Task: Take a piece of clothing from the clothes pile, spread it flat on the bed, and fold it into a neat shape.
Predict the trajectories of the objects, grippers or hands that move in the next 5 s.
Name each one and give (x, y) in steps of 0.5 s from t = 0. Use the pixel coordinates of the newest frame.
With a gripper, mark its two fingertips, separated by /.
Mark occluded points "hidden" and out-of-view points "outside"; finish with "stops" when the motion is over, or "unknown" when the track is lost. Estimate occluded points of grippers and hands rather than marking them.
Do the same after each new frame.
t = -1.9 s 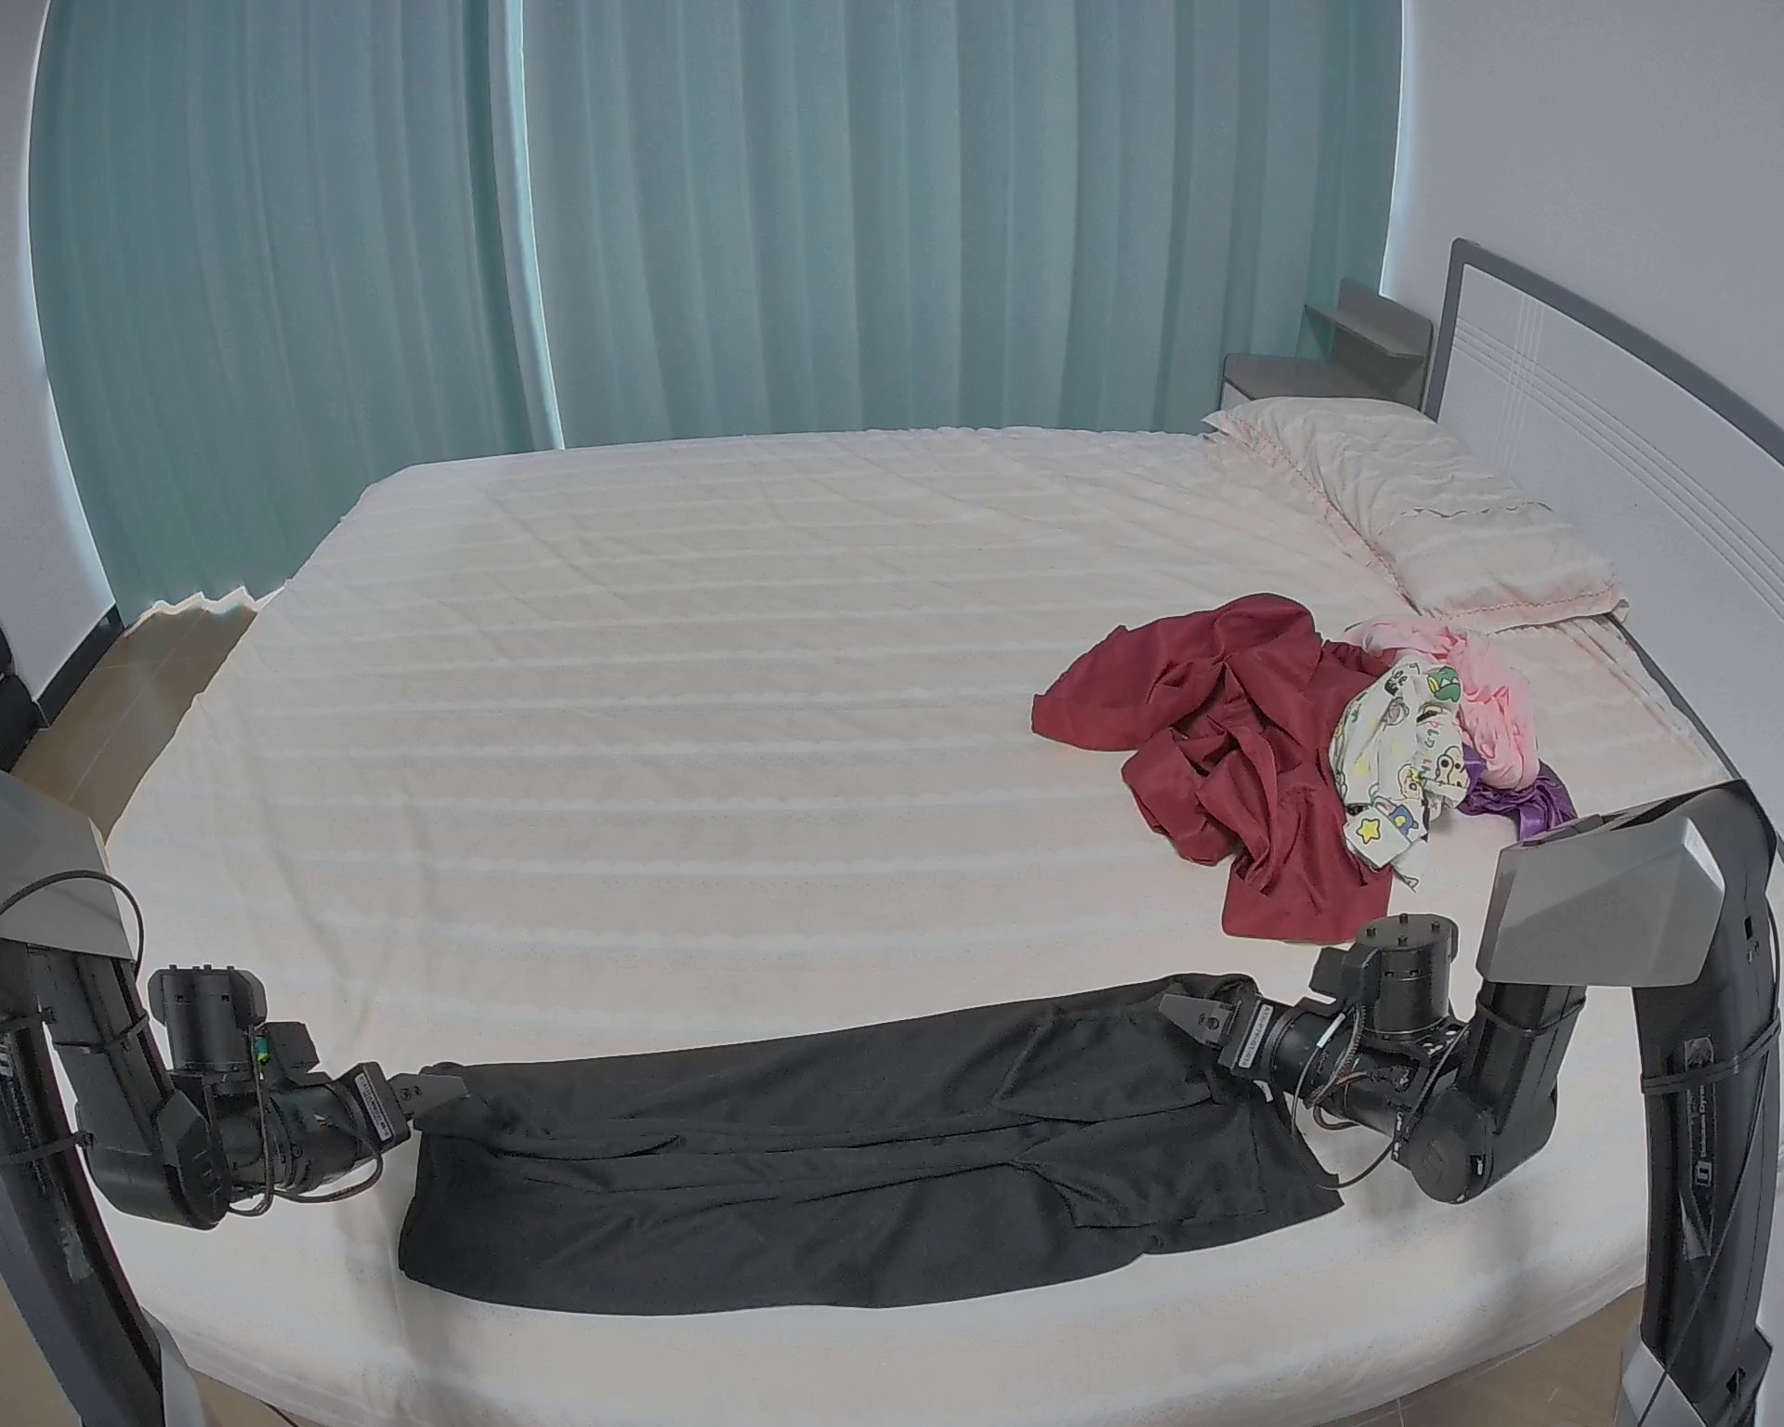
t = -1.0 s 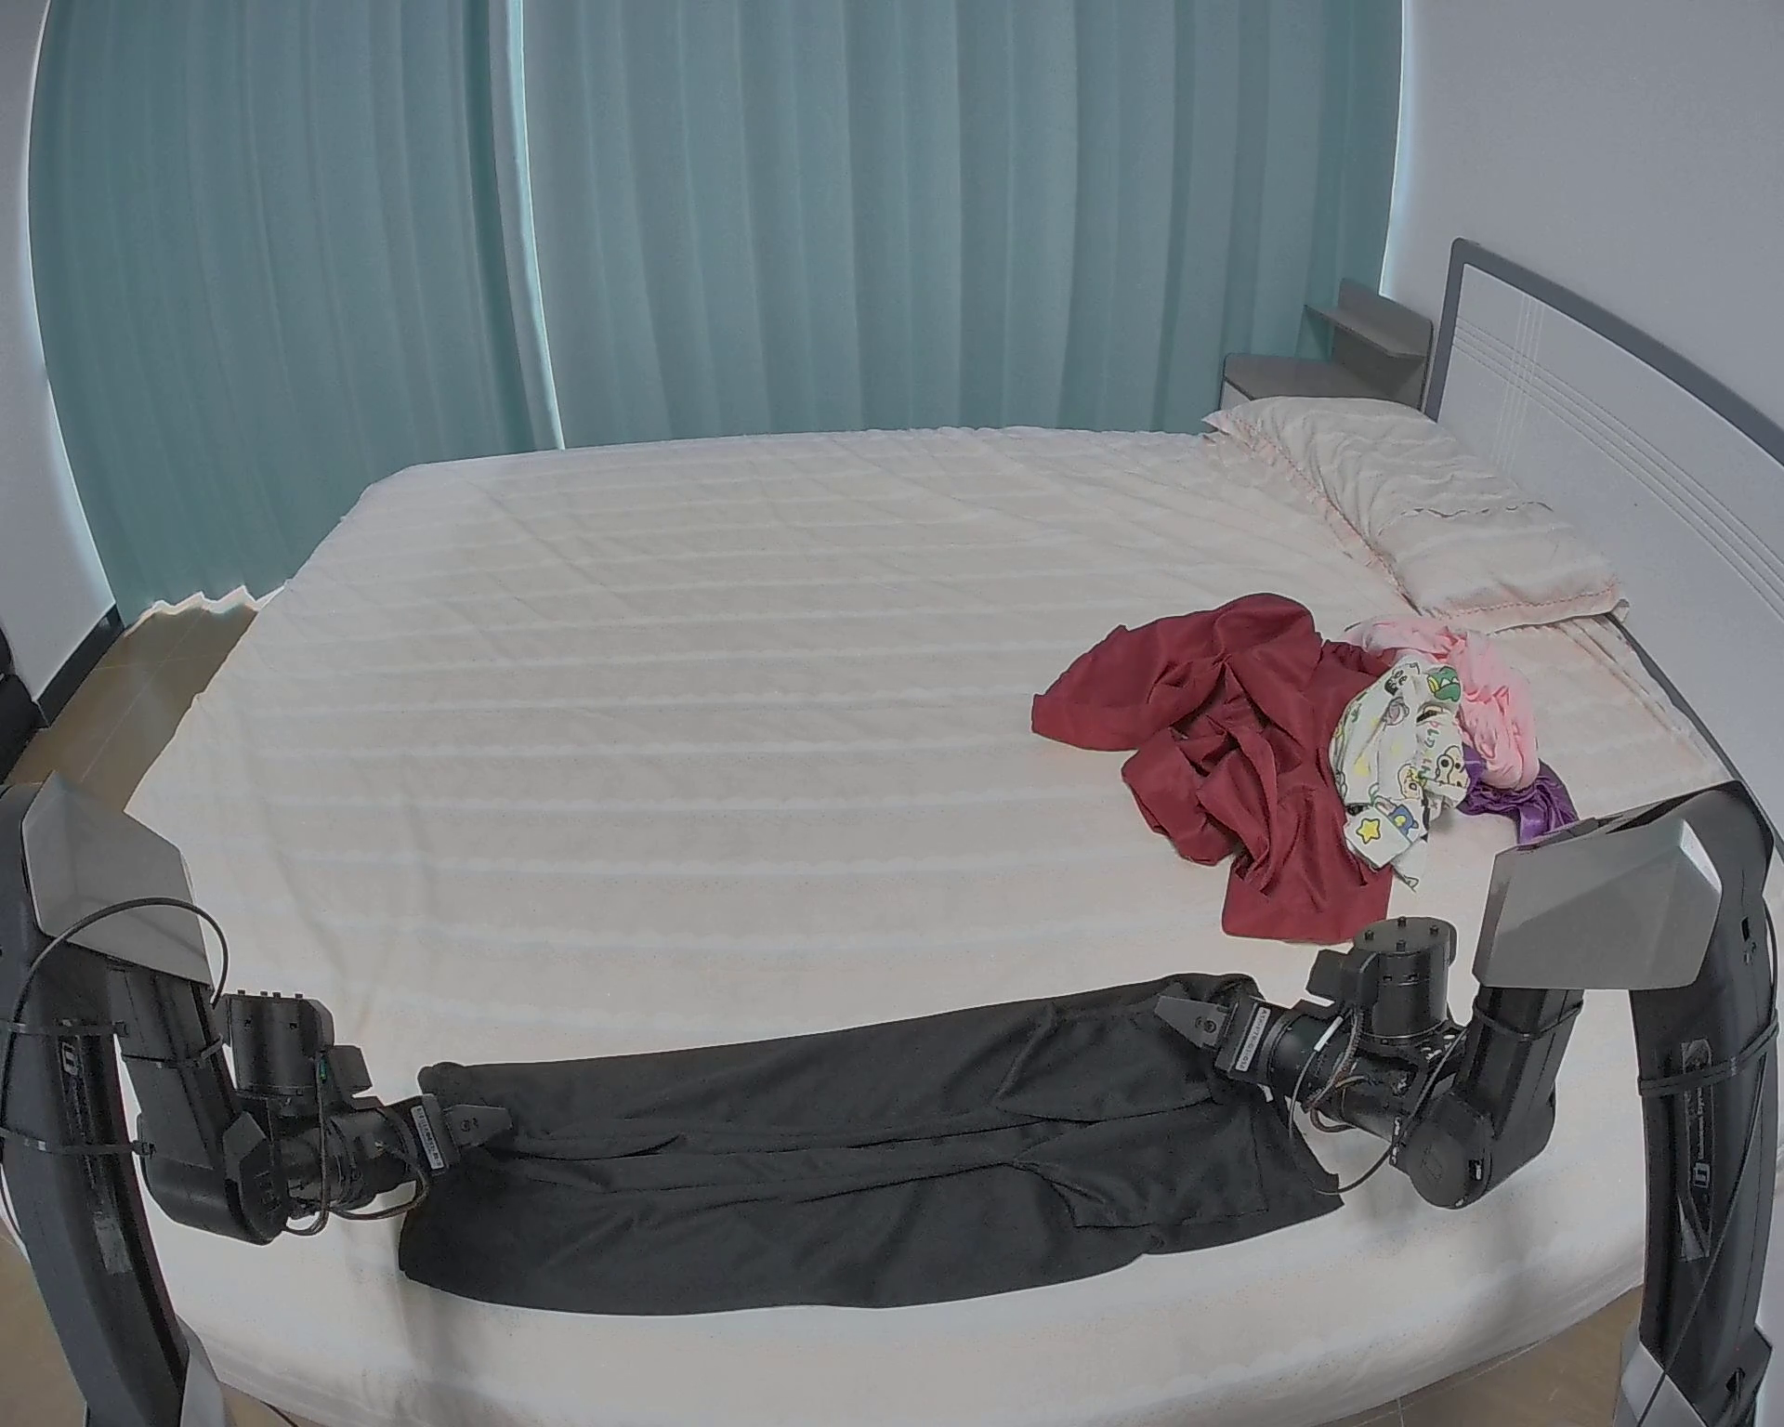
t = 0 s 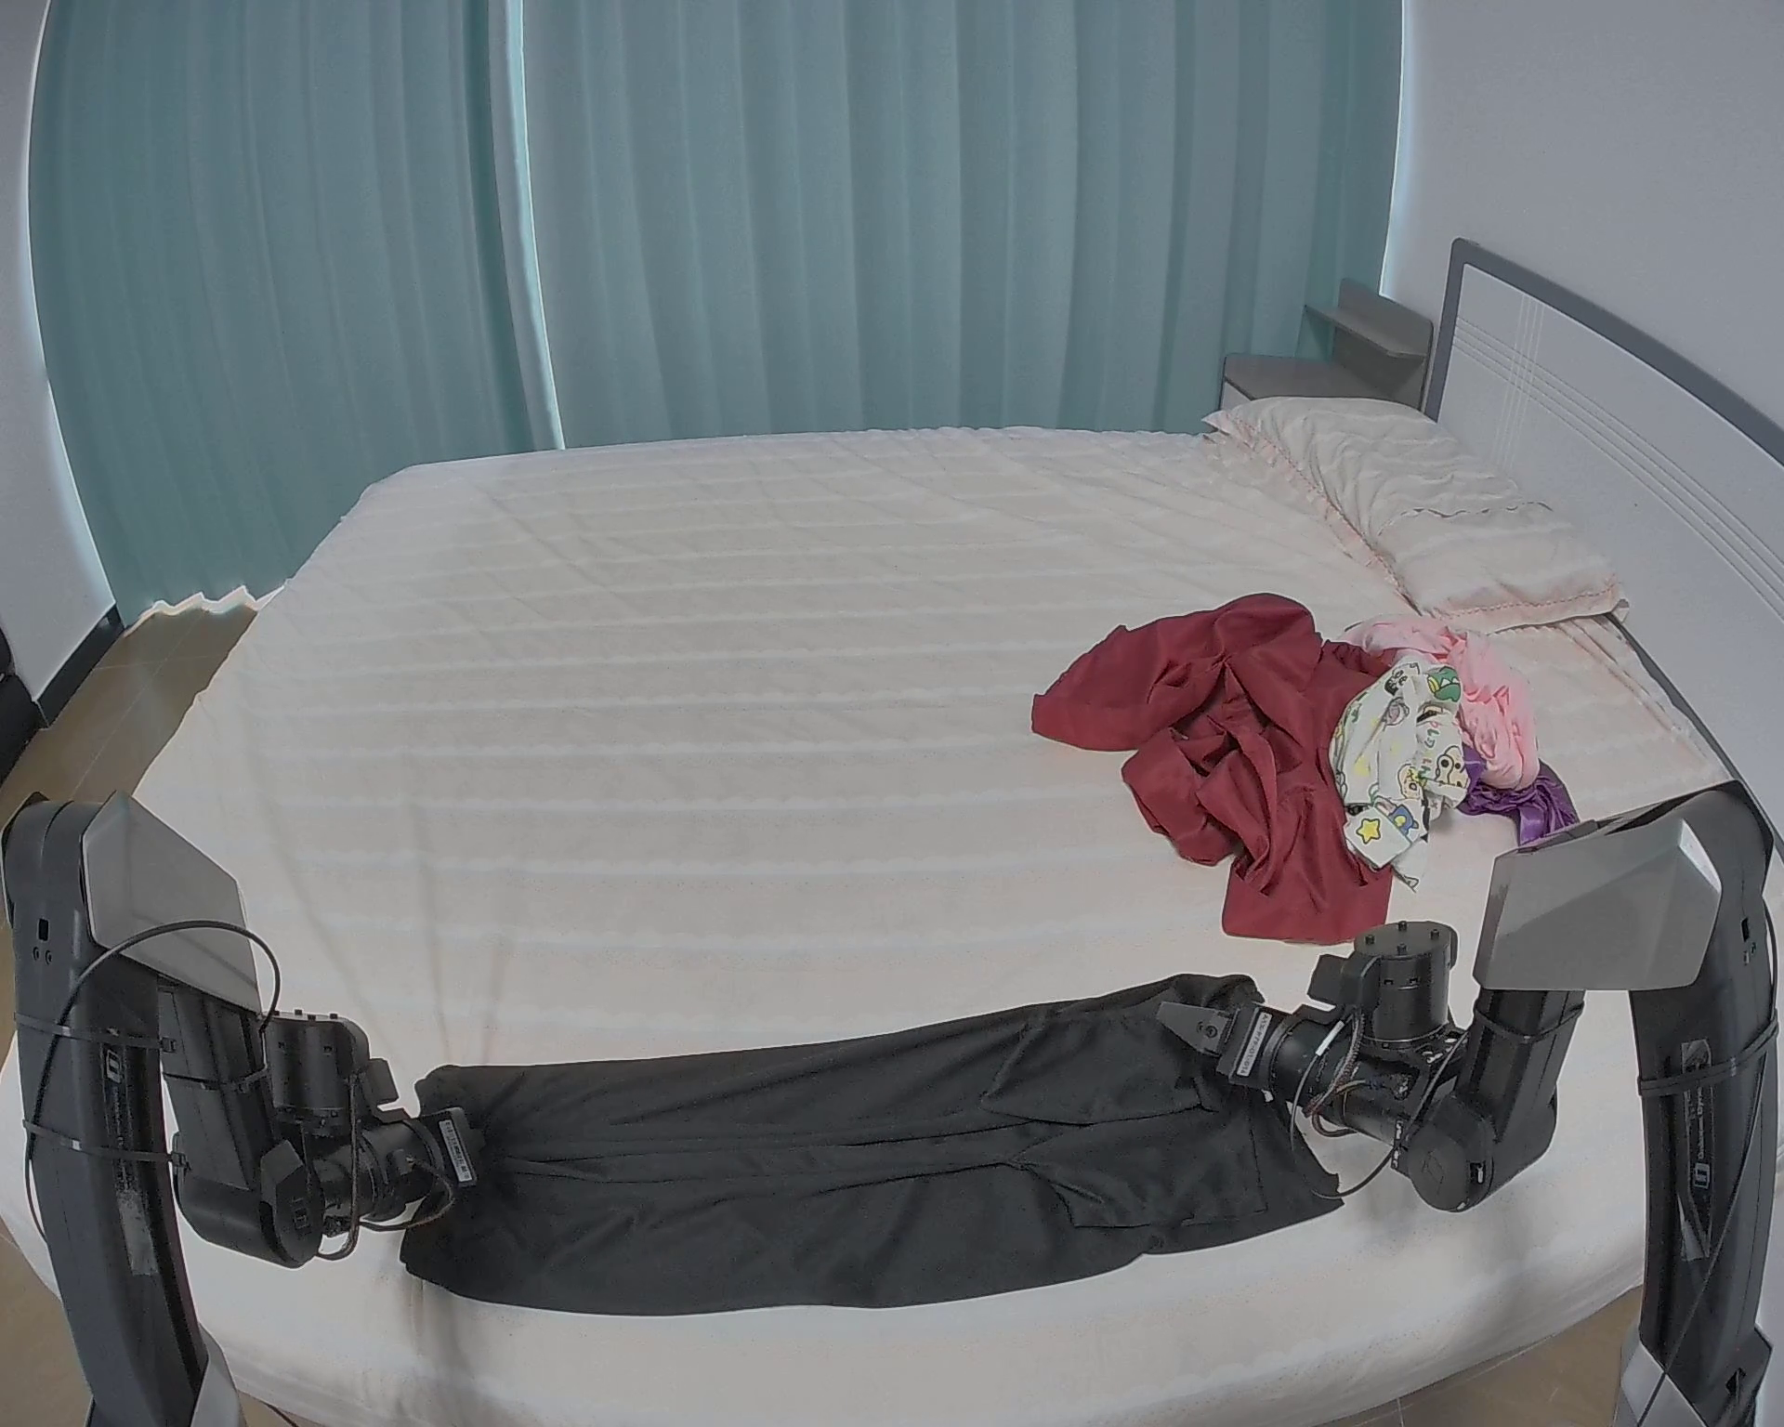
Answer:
black trousers: (875, 1157) (857, 1154) (839, 1151) (781, 1151) (740, 1152) (710, 1153) (680, 1154) (764, 1161) (807, 1164) (823, 1163) (831, 1163)
robot's left gripper: (473, 1142)/(481, 1140) (441, 1119)/(450, 1116) (389, 1083)/(397, 1079) (332, 1062)/(339, 1057) (268, 1040)/(275, 1036) (206, 1010)/(213, 1005) (338, 1006)/(348, 1000) (571, 1003)/(584, 997) (777, 1011)/(792, 1005) (892, 1018)/(907, 1012) (865, 1059)/(1017, 1000)

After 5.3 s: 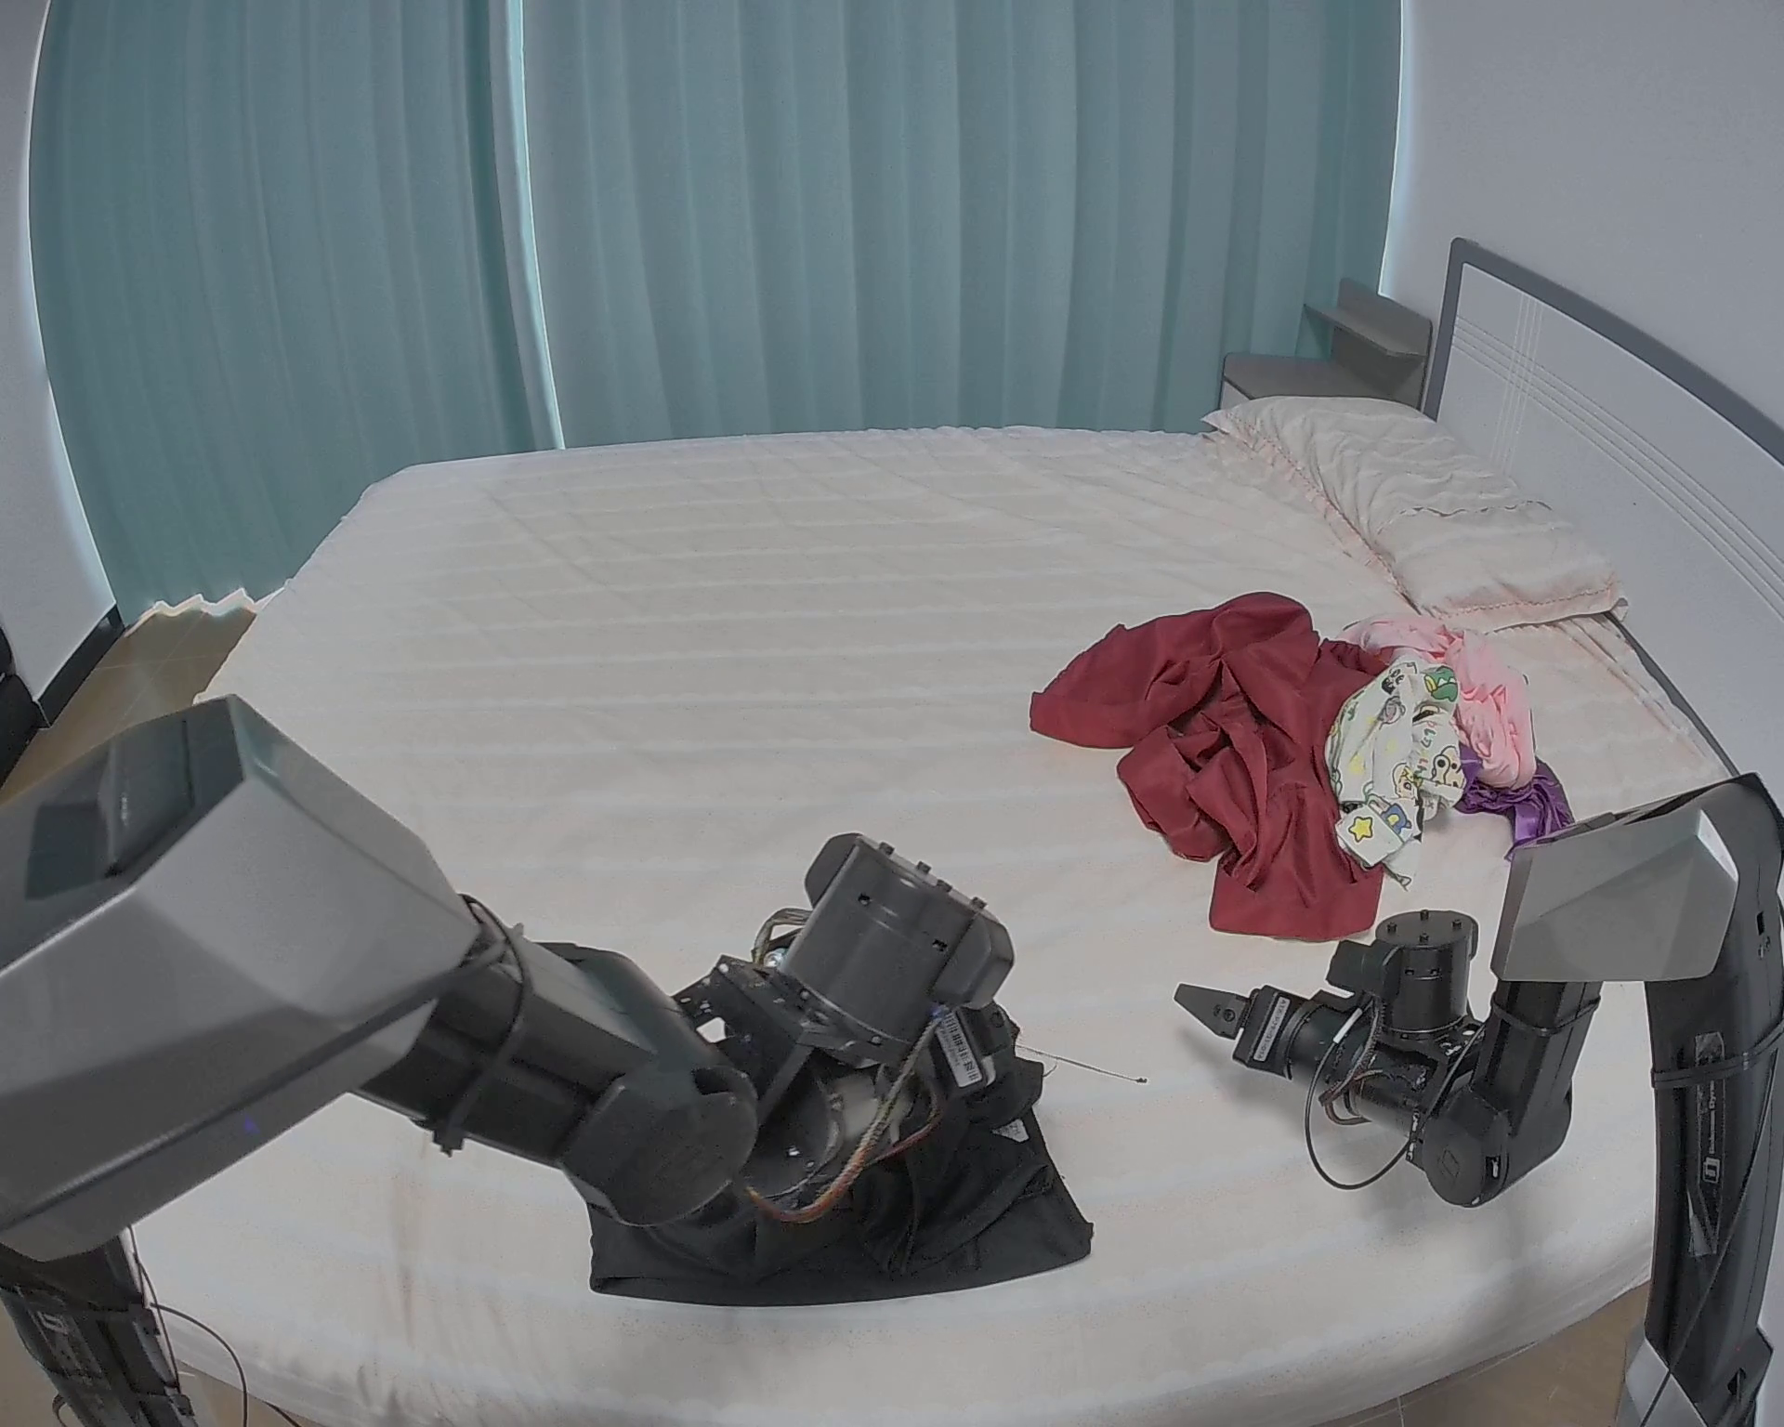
black trousers: (831, 1165) (833, 1120) (838, 1094) (887, 1091) (969, 1098) (976, 1109) stops
robot's left gripper: (833, 1083)/(987, 1019) (681, 1168)/(813, 1091) (654, 1223)/(751, 1122) (620, 1194)/(705, 1084) (622, 1190)/(707, 1083) (620, 1192)/(708, 1089) stops
robot's right gripper: (1184, 988)/(1270, 1015) (1145, 1010)/(1236, 1030) (1067, 1057)/(1170, 1063) (1008, 1081)/(1118, 1077) (978, 1159)/(1092, 1136) (996, 1178)/(1112, 1148) (1067, 1175)/(1079, 1172) (1132, 1162)/(1139, 1159) (1167, 1157)/(1174, 1155) (1206, 1138)/(1213, 1137) (1229, 1156)/(1237, 1153)

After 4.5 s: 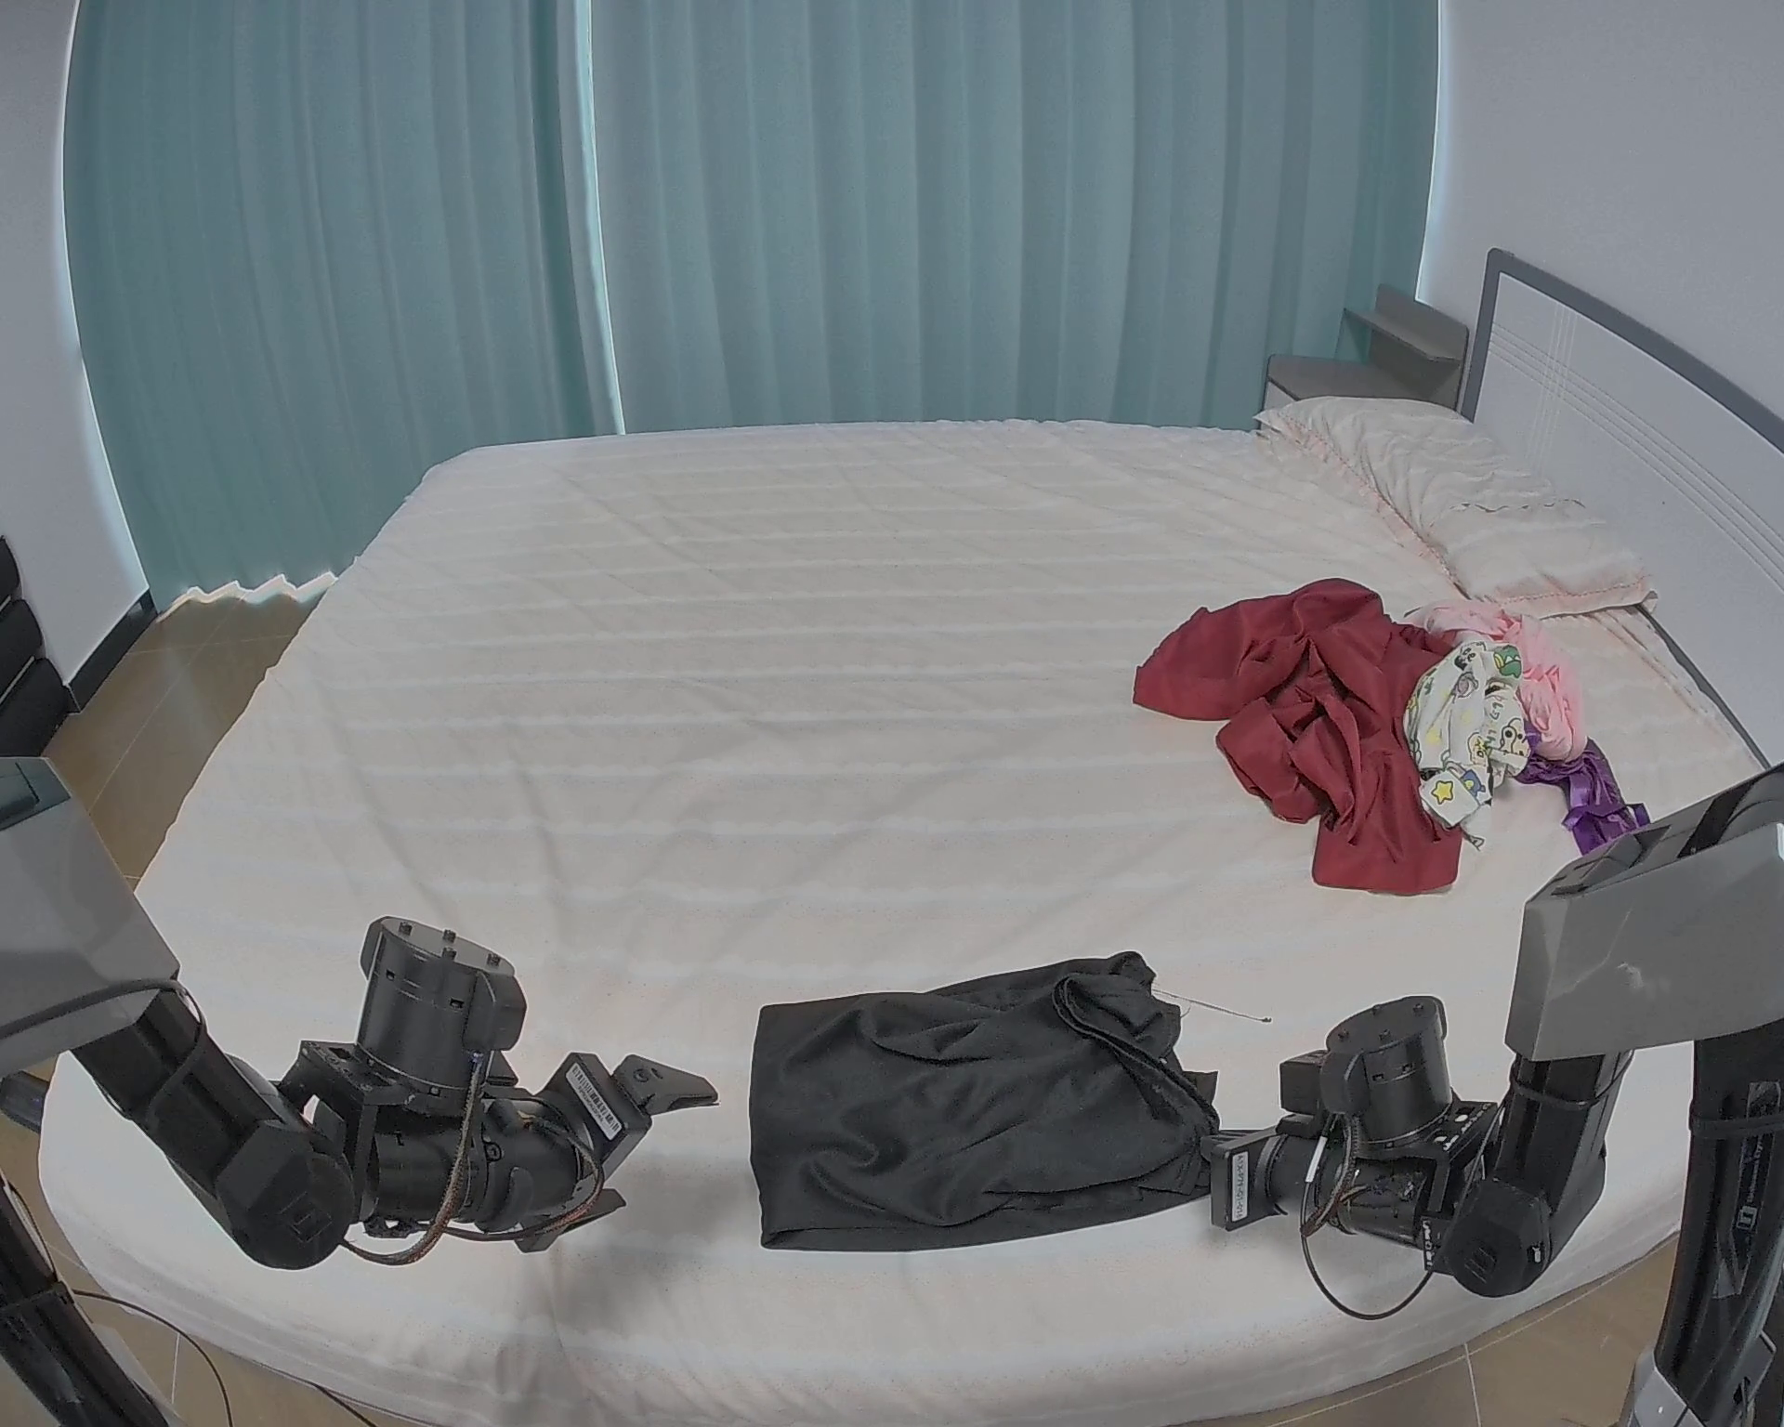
black trousers: (981, 1109) (983, 1109) (984, 1109) (984, 1109) (984, 1109) (984, 1109) (984, 1109) (981, 1106) (914, 1109) (880, 1146) (873, 1176)
robot's left gripper: (619, 1196)/(708, 1095) (619, 1199)/(709, 1098) (619, 1199)/(709, 1098) (620, 1212)/(712, 1113) (620, 1219)/(712, 1121) (620, 1218)/(712, 1121) (621, 1192)/(710, 1091) (656, 1083)/(745, 982) (663, 1108)/(754, 1012) (638, 1099)/(724, 1003) (593, 1105)/(696, 1038)
robot's right gripper: (1206, 1138)/(1213, 1137) (1229, 1156)/(1237, 1153) (1171, 1090)/(1288, 1055) (1087, 1015)/(1206, 987) (1115, 977)/(1231, 965) (1192, 954)/(1299, 965) (1167, 941)/(1257, 988) (1147, 961)/(1238, 1011) (1138, 964)/(1229, 1012) (1128, 986)/(1221, 1031) (1099, 998)/(1194, 1041)

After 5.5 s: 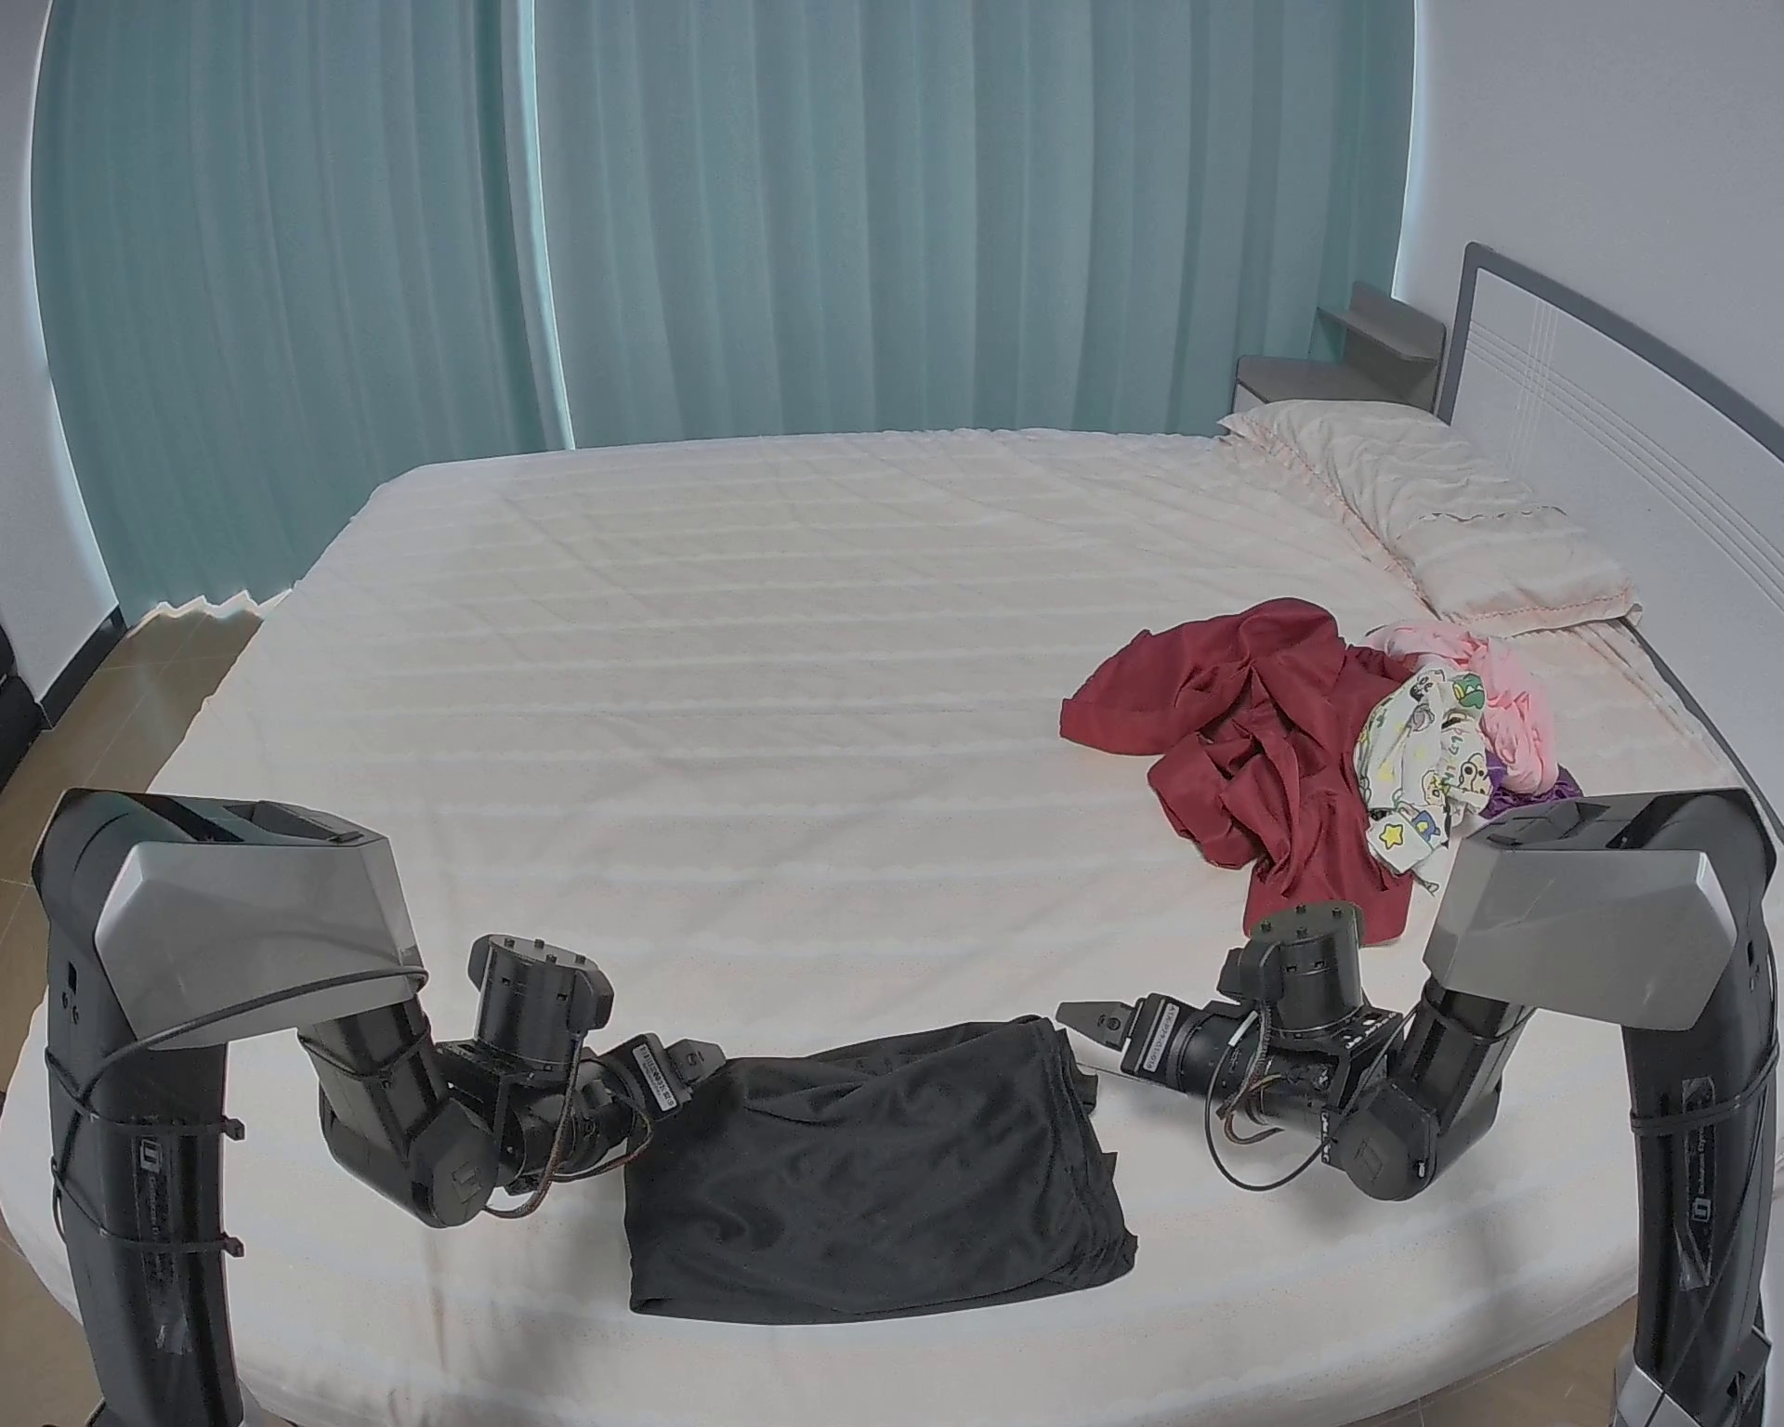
black trousers: (873, 1176) (873, 1176) (873, 1176) (875, 1175) (878, 1173) (878, 1163) (877, 1138) (876, 1113) (875, 1089) stops
robot's left gripper: (611, 1107)/(714, 1055) (642, 1083)/(648, 1080) (640, 1086)/(647, 1083) (640, 1090)/(646, 1087) (640, 1091)/(646, 1088) (639, 1094)/(647, 1089) (590, 1119)/(688, 1058) stops
robot's right gripper: (1066, 1007)/(1160, 1045) (1039, 1015)/(1134, 1049) (1002, 1019)/(1090, 1045) (1055, 1036)/(1060, 1038) (1076, 1027)/(1081, 1029) (1057, 1023)/(1098, 1037) (1050, 1018)/(1142, 1051) (1053, 1086)/(1149, 1106) (1025, 1119)/(1124, 1126) (1074, 1120)/(1080, 1120) (1104, 1131)/(1109, 1131)

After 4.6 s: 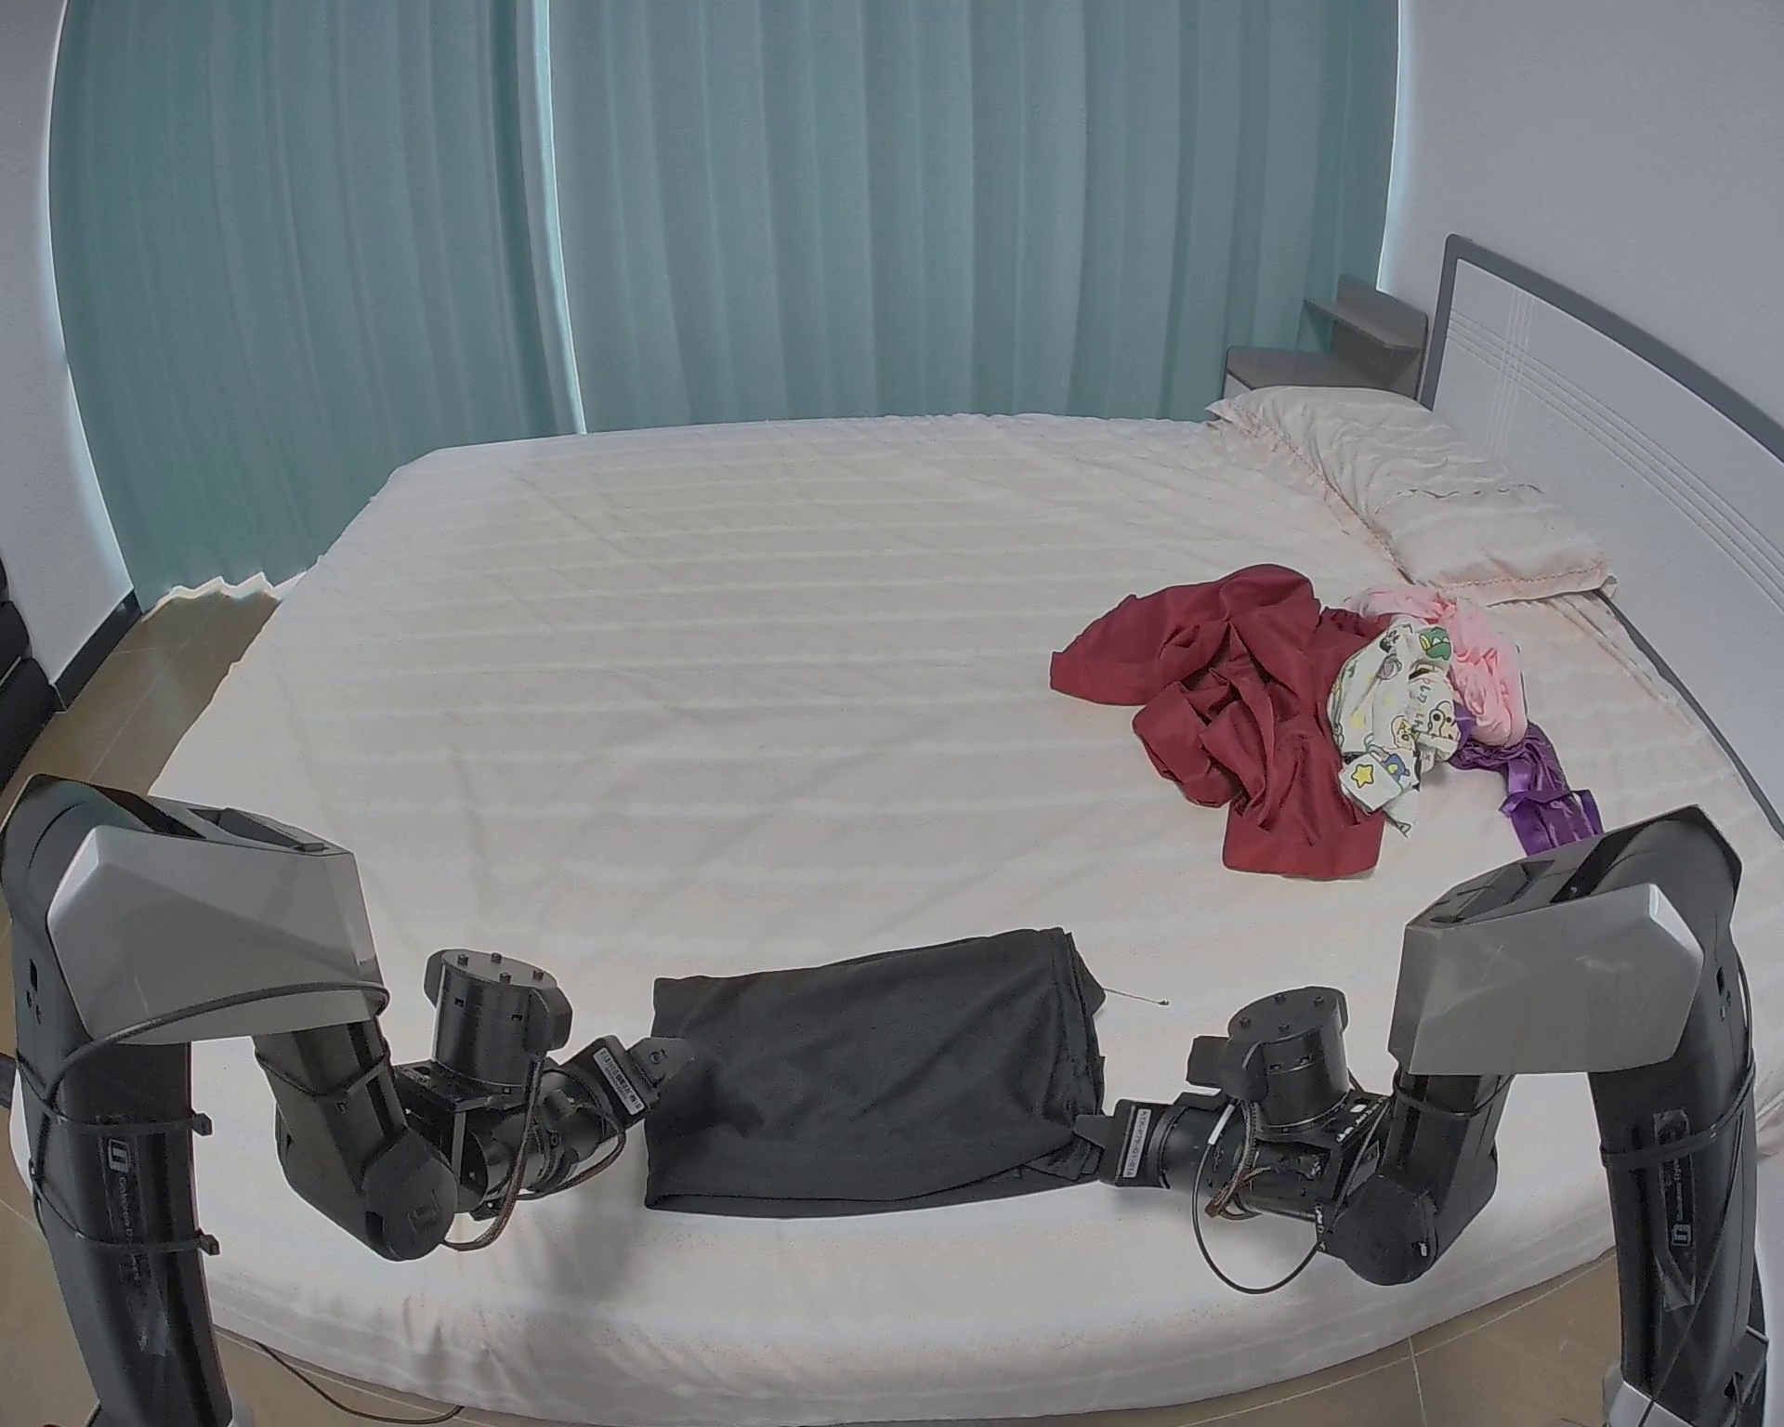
robot's left gripper: (588, 1117)/(684, 1052) (586, 1118)/(681, 1052) (586, 1119)/(682, 1054) (587, 1119)/(683, 1054) (592, 1114)/(685, 1044) (595, 1112)/(686, 1042) (595, 1115)/(687, 1045) (598, 1109)/(689, 1039) (610, 1083)/(712, 1032) (634, 1078)/(741, 1045) (681, 1084)/(790, 1057)
robot's right gripper: (1082, 1117)/(1087, 1118) (1110, 1131)/(1115, 1131) (1125, 1142)/(1131, 1141) (1061, 1083)/(1165, 1087) (1035, 946)/(1118, 1000) (1062, 951)/(1080, 963) (1091, 936)/(1095, 939) (1068, 928)/(1132, 969) (1047, 1004)/(1135, 1027) (1031, 1036)/(1126, 1055) (987, 1037)/(1084, 1051)

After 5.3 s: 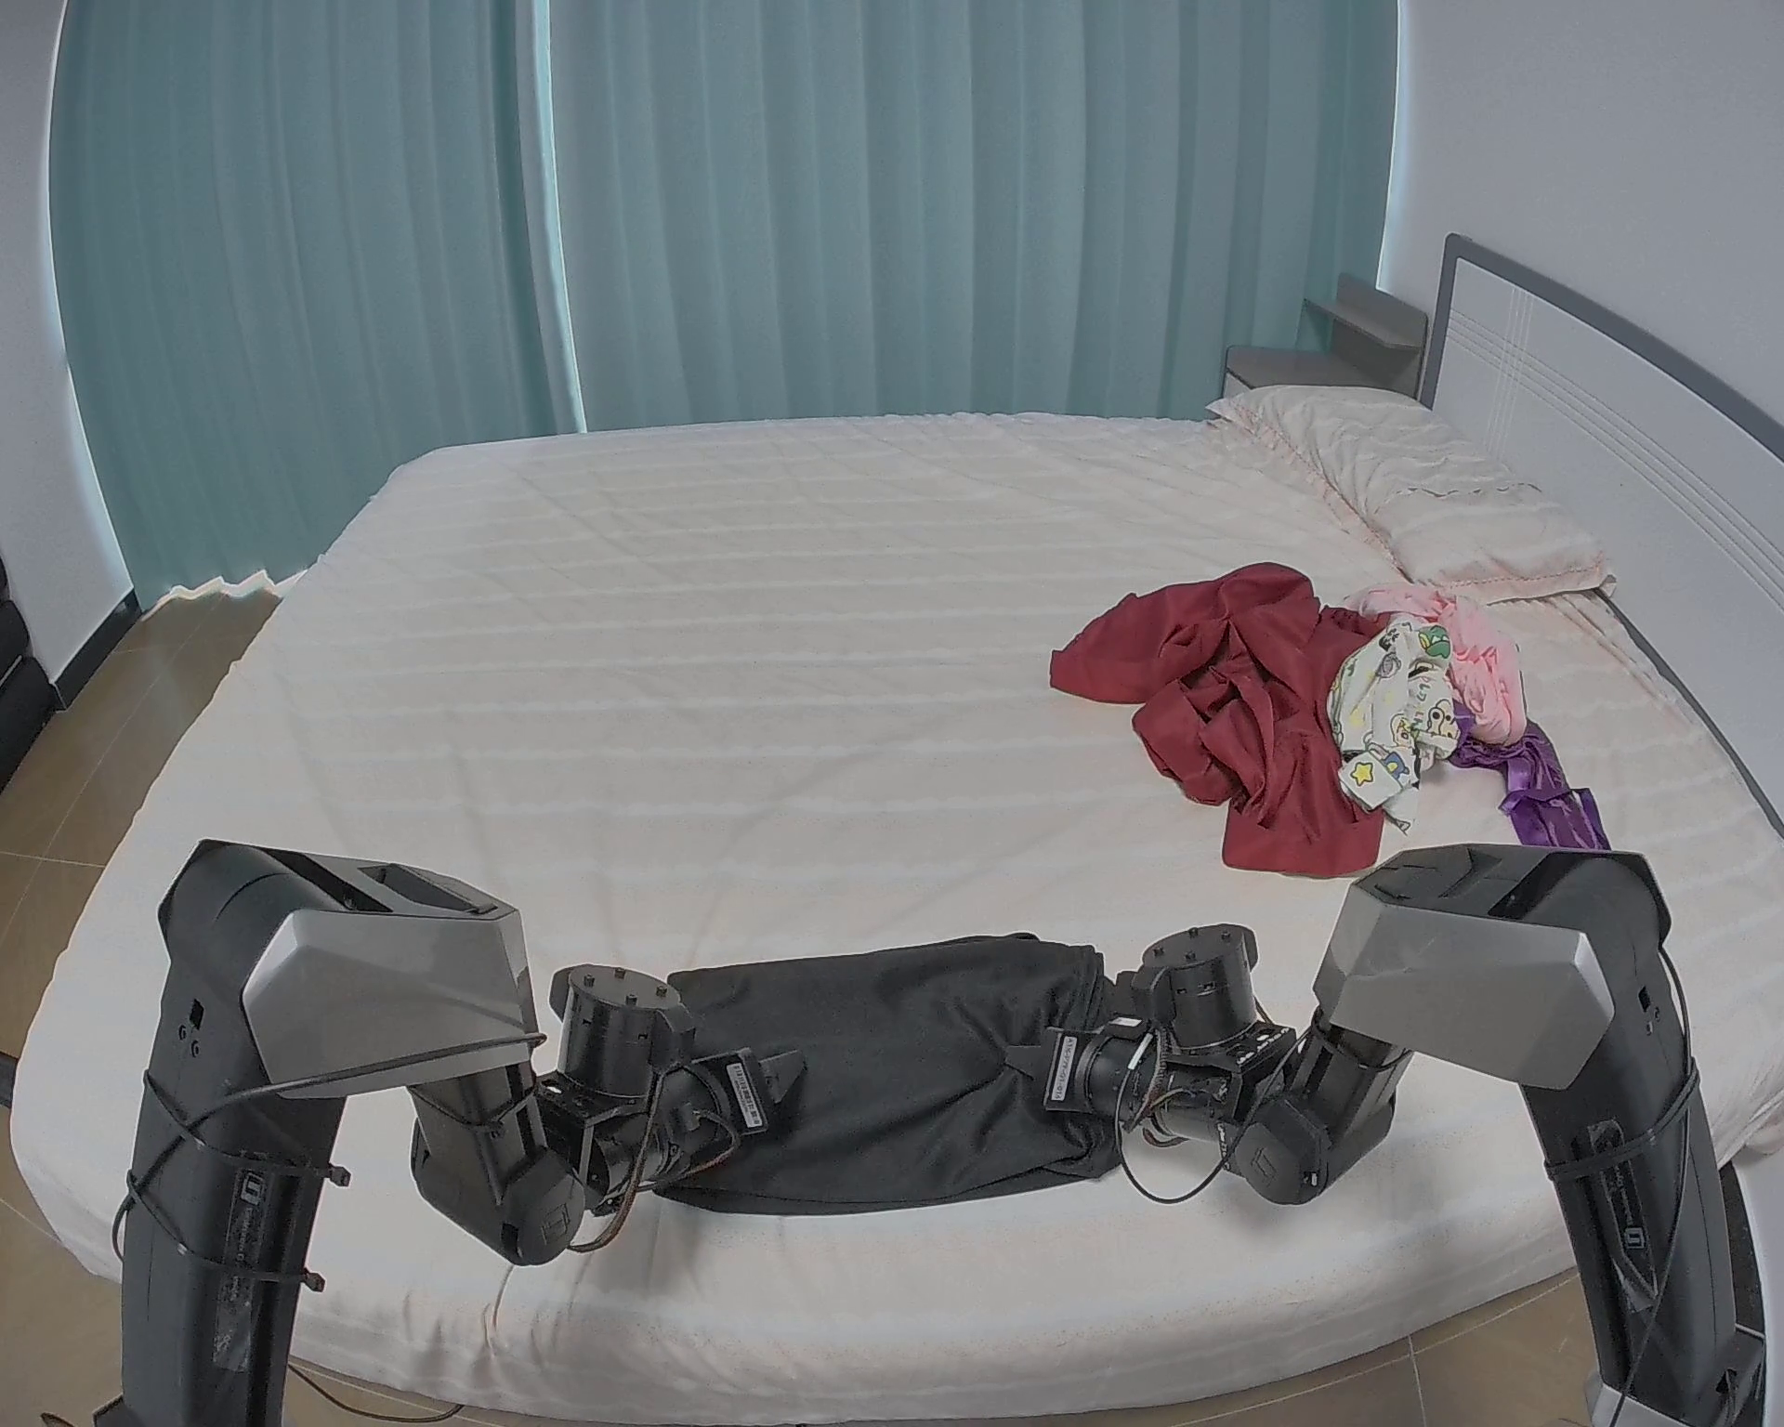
robot's left gripper: (709, 1079)/(795, 1058) (727, 1078)/(741, 1075) (663, 1072)/(773, 1042) (685, 1075)/(789, 1059) (690, 1079)/(795, 1065) (746, 1067)/(759, 1065) (736, 1062)/(746, 1060) (697, 1059)/(792, 1039) (725, 1073)/(830, 1060) (706, 1059)/(811, 1045) (749, 1070)/(757, 1069)

